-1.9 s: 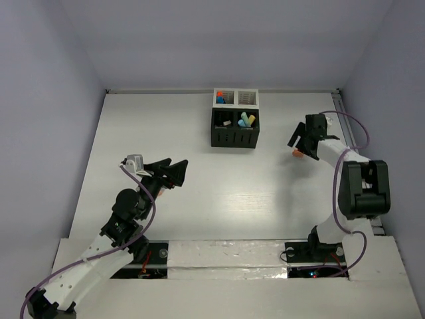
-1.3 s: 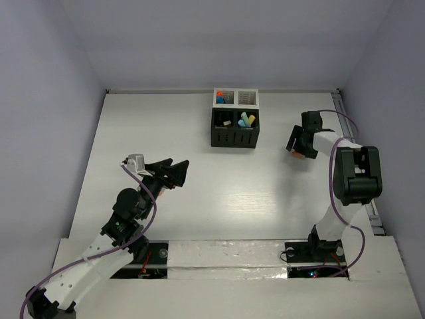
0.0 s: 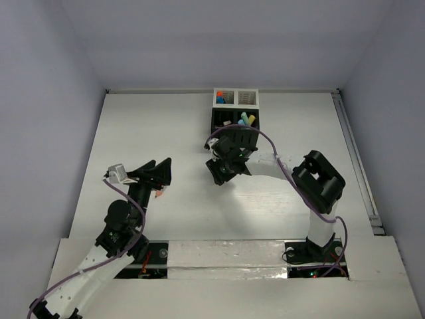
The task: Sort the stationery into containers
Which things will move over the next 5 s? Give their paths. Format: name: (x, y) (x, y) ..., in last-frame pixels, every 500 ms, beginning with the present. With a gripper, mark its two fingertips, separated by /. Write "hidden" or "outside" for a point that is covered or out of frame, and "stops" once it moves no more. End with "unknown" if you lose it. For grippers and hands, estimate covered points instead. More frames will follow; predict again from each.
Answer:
orange highlighter cap: hidden hidden (220, 180) (220, 180) (220, 180) (220, 180) (220, 180) hidden (221, 180) (221, 182) (218, 189)
grey highlighter with orange tip: (163, 187) (163, 187) (163, 187) (163, 187) (162, 188) hidden hidden (232, 186) (252, 191) (250, 192) (245, 194)
robot's left gripper: (155, 160)/(169, 158) (156, 162)/(171, 158) (143, 149)/(157, 146) (131, 150)/(144, 149) (132, 151)/(145, 149) (134, 151)/(147, 149) (167, 150)/(178, 150) (197, 165)/(204, 165) (214, 173)/(223, 174) (221, 174)/(228, 176) (222, 174)/(223, 174)
robot's right gripper: (216, 181)/(223, 177) (210, 181)/(223, 170) (175, 182)/(181, 169) (165, 188)/(166, 172) (162, 194)/(161, 183) (164, 188)/(165, 183) (180, 154)/(183, 149) (231, 187)/(235, 184) (246, 183)/(251, 182) (244, 185)/(249, 183) (238, 189)/(242, 187)

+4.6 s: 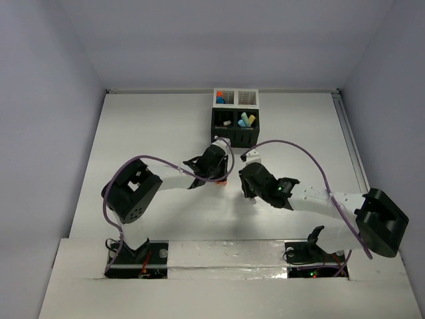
grey highlighter with orange tip: (250, 193) (244, 194) (239, 193) (226, 181) (219, 177) (214, 174) (210, 174) (203, 173) (200, 174) stops
robot's left gripper: (225, 174)/(227, 175) (218, 174)/(218, 175) (208, 170)/(211, 170) (215, 184)/(225, 185) (219, 185)/(226, 186) (219, 185)/(220, 185) (214, 183)/(216, 184) (205, 181)/(208, 182) (201, 182)/(203, 183) stops
robot's right gripper: (243, 186)/(247, 185) (237, 191)/(241, 189) (232, 191)/(237, 189) (218, 173)/(223, 171) (210, 171)/(215, 170) (209, 171)/(213, 170) (215, 176)/(225, 172) (217, 208)/(218, 208) (215, 200)/(219, 199) (220, 185)/(228, 183) (216, 189)/(228, 186)

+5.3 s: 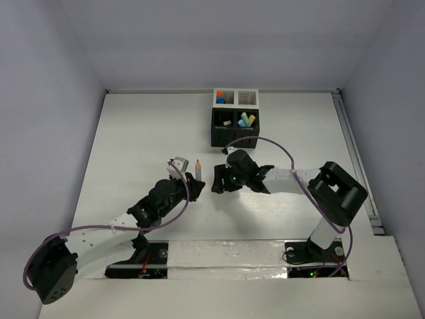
orange highlighter cap: hidden (217, 187) (217, 187) hidden hidden (193, 147) (190, 158) stops
robot's right gripper: (211, 190)/(222, 188) (208, 187)/(216, 185) (210, 186)/(218, 182) (218, 175)/(223, 174) (200, 127)/(205, 126) (189, 140)/(193, 139) (186, 151)/(190, 150) (186, 156)/(190, 155) (185, 157)/(188, 156) (187, 156)/(190, 154) (189, 155)/(193, 153)

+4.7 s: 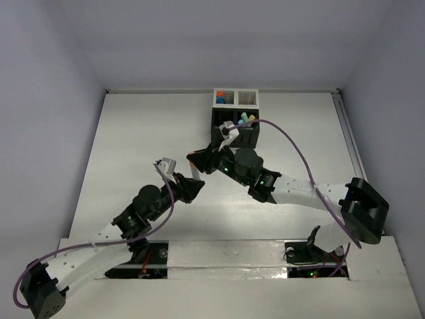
orange highlighter cap: (192, 158) (193, 159) (194, 159) (197, 161) (201, 161) (205, 154) hidden hidden hidden hidden (251, 112)
grey highlighter with orange tip: (195, 172) (195, 172) (195, 172) (196, 173) (199, 173) (204, 166) (210, 155) (243, 126) (249, 119) hidden (252, 124)
robot's left gripper: (200, 179)/(202, 180) (200, 178)/(202, 178) (198, 178)/(201, 178) (199, 181)/(201, 182) (199, 182)/(201, 183) (207, 175)/(210, 176) (200, 157)/(213, 164) (194, 168)/(209, 177) (193, 170)/(209, 179) (193, 170)/(209, 179) (192, 167)/(208, 174)
robot's right gripper: (186, 157)/(190, 155) (189, 157)/(194, 155) (187, 158)/(192, 156) (193, 162)/(197, 161) (197, 164)/(200, 164) (202, 154)/(206, 154) (205, 141)/(209, 141) (243, 100)/(248, 101) (252, 91)/(257, 91) (252, 105)/(257, 106) (247, 93)/(269, 94)

